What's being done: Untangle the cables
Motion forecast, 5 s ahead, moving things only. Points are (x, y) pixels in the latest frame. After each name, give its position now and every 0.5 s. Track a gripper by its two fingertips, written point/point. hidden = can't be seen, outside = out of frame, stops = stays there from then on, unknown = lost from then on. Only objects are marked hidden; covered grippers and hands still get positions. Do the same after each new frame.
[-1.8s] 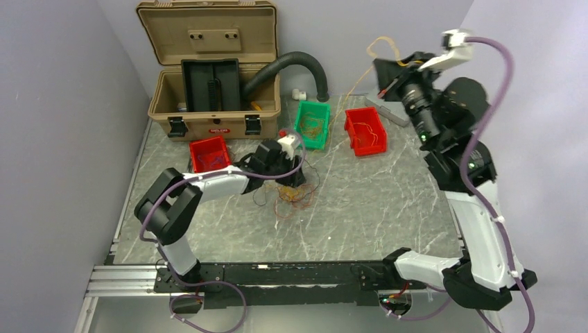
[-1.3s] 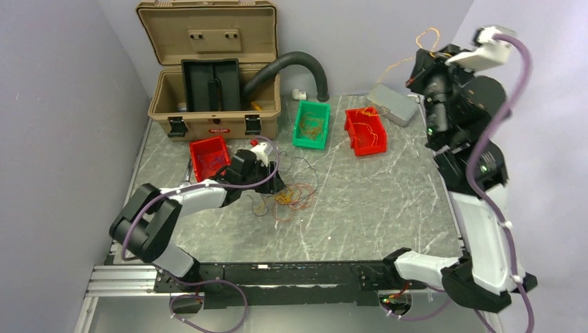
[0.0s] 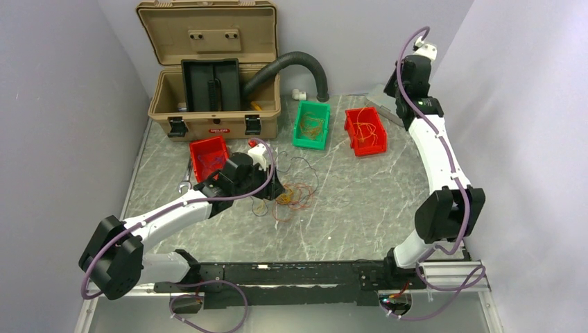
orange cable: (295, 200) (295, 200) (295, 200) (295, 200) (295, 200) (294, 200) (293, 199) (294, 197) (298, 185) (306, 182) (317, 176)
yellow cable: (279, 200) (279, 200) (279, 200) (279, 200) (281, 198) (282, 197) (283, 196) (284, 195) (287, 190) (294, 194) (294, 205)
dark purple cable: (287, 179) (287, 179) (287, 179) (287, 179) (285, 178) (285, 178) (285, 178) (285, 178) (288, 178) (295, 181) (301, 184)
robot's left gripper: (274, 186)/(285, 189) (272, 187)/(284, 190) (271, 189)/(283, 193) (270, 189)/(283, 193) (266, 186)/(283, 194) (268, 192)/(283, 200) (266, 192)/(280, 199) (262, 185)/(277, 193) (264, 178)/(279, 187) (287, 166)/(301, 175) (310, 195)/(319, 198)
robot's right gripper: (393, 82)/(393, 82) (382, 104)/(382, 104) (366, 142)/(366, 142) (359, 121)/(377, 125) (317, 167)/(340, 165) (301, 179)/(317, 177) (302, 196)/(312, 195) (311, 184)/(311, 184) (312, 160)/(312, 159) (314, 147)/(314, 147) (330, 111)/(330, 111)

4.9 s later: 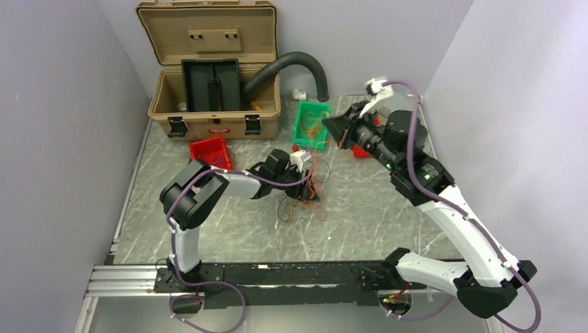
orange cable: (316, 178) (321, 167) (326, 157) (321, 159) (320, 175) (319, 188) (316, 188) (316, 187) (324, 185) stops
yellow cable: (297, 205) (275, 204) (254, 203) (234, 204) (223, 208) (233, 204) (234, 205) (235, 205) (236, 204) (239, 200) (240, 198)
dark purple cable: (303, 184) (288, 181) (272, 178) (257, 176) (249, 180) (252, 178) stops
robot's left gripper: (309, 195)/(319, 199) (299, 200)/(299, 200) (269, 183)/(269, 183) (236, 181)/(236, 181) (219, 188)/(219, 188) (240, 182)/(240, 182) (243, 181)/(243, 181) (243, 181)/(243, 181) (245, 179)/(245, 179) (247, 174)/(247, 174) (247, 173)/(247, 173)
robot's right gripper: (324, 119)/(324, 119) (399, 78)/(399, 78) (410, 95)/(411, 95) (423, 112)/(424, 112) (437, 119)/(438, 120) (395, 147)/(416, 161) (318, 180)/(338, 175) (272, 210)/(284, 192) (259, 206)/(265, 184) (249, 213)/(251, 190) (255, 207)/(255, 207)

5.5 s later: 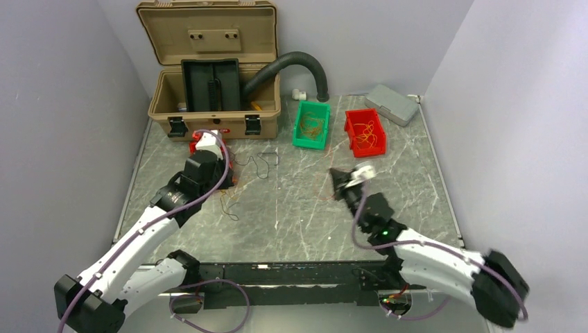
orange cable: (332, 178) (338, 179) (339, 180) (340, 181) (341, 181) (330, 159) (320, 137) (317, 115) (326, 118) (335, 124) (342, 102)
yellow cable: (230, 195) (231, 197) (233, 199) (235, 201) (237, 202) (237, 202) (237, 202) (237, 202) (237, 202) (241, 203) (250, 199)
dark purple cable: (249, 176) (250, 176) (252, 176) (253, 176) (254, 177) (254, 177) (254, 177) (254, 177) (254, 177) (259, 178) (273, 180)
green bin: (311, 125) (311, 125) (311, 125) (311, 125) (311, 125) (311, 125) (311, 124) (310, 120) (315, 109) stops
robot's left gripper: (233, 171)/(233, 171) (242, 177)/(242, 177) (244, 177)/(244, 177) (246, 177)/(246, 177) (246, 177)/(246, 177) (246, 178)/(246, 178) (246, 178)/(246, 178) (246, 179)/(246, 179) (247, 179)/(247, 179) (251, 179)/(251, 179) (253, 155)/(276, 157)
robot's right gripper: (329, 168)/(330, 168) (352, 168)/(360, 170) (349, 177)/(372, 187) (337, 173)/(358, 185) (329, 164)/(349, 174) (337, 166)/(338, 166) (320, 127)/(320, 127) (316, 81)/(316, 81) (320, 82)/(320, 82) (334, 92)/(335, 92) (357, 47)/(358, 47)

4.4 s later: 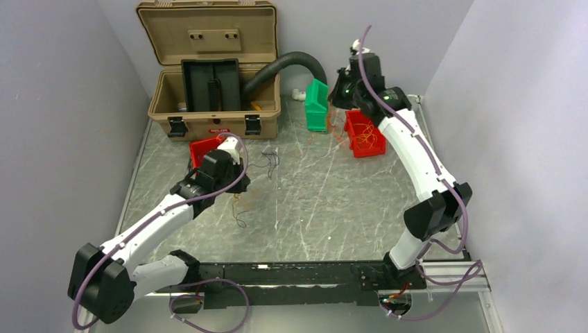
orange cable: (334, 127) (342, 104) (342, 94) (335, 99) (330, 105) (332, 114) (332, 123) (324, 131) (315, 139) (322, 134) (334, 105)
yellow cable: (240, 203) (249, 199) (254, 197) stops
dark purple cable: (257, 178) (271, 180) (279, 181) stops
green bin: (317, 106) (317, 106) (317, 106) (317, 106) (317, 106) (318, 109) (317, 113) (309, 128) (301, 142) stops
robot's left gripper: (250, 180)/(250, 180) (250, 164)/(273, 165) (289, 101)/(311, 101) (302, 97)/(315, 95) (311, 96)/(312, 95) (308, 104)/(309, 104) (317, 116)/(317, 116) (314, 137)/(314, 137) (296, 164)/(302, 161) (274, 162)/(289, 162) (266, 161)/(284, 160)
robot's right gripper: (329, 99)/(330, 99) (359, 47)/(359, 48) (339, 64)/(339, 64) (334, 59)/(334, 59) (321, 81)/(321, 81) (318, 104)/(318, 104) (318, 110)/(318, 110) (312, 111)/(312, 111) (304, 142)/(304, 142) (319, 129)/(319, 129) (331, 74)/(331, 74)

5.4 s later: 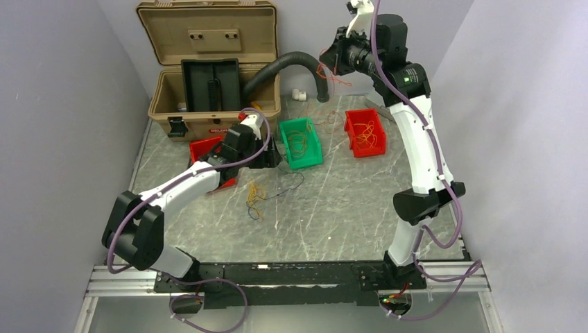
orange cable: (329, 88) (318, 113) (303, 135) (300, 140) (300, 143) (300, 143) (301, 143) (303, 143) (306, 139) (304, 134) (303, 129)
robot's left gripper: (263, 159)/(282, 158) (260, 160)/(280, 160) (257, 167)/(277, 166) (252, 171)/(272, 171) stops
robot's right gripper: (320, 58)/(320, 58) (304, 92)/(304, 92) (291, 127)/(291, 127) (296, 133)/(308, 132) (315, 103)/(337, 104) (317, 127)/(338, 124) (317, 127)/(334, 123) (327, 130)/(327, 130) (323, 109)/(323, 109) (317, 87)/(317, 87) (321, 68)/(321, 68)

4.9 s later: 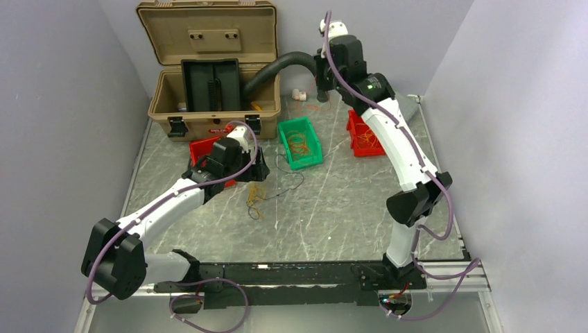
orange cable: (303, 129) (304, 134) (304, 139) (301, 139) (299, 141) (293, 143) (289, 143) (298, 142) (314, 144) (321, 143) (320, 142)
green bin: (300, 143) (300, 143) (300, 143) (300, 143) (300, 143) (294, 142) (289, 142) (299, 142) (315, 142) (323, 142) (323, 142)
robot's left gripper: (249, 170)/(269, 171) (249, 170)/(269, 171) (249, 170)/(269, 171) (248, 170)/(269, 171) (247, 171)/(268, 172) (246, 172)/(267, 173) (244, 173)/(264, 172) (243, 170)/(262, 169) (250, 180)/(270, 183) (259, 182)/(278, 188) (250, 182)/(271, 190)
robot's right gripper: (319, 75)/(319, 75) (331, 51)/(331, 51) (315, 90)/(316, 90) (298, 116)/(298, 116) (313, 132)/(314, 132) (311, 141)/(311, 141) (305, 122)/(305, 122) (291, 130)/(291, 130) (318, 139)/(319, 139) (314, 126)/(329, 124) (312, 149)/(338, 145)

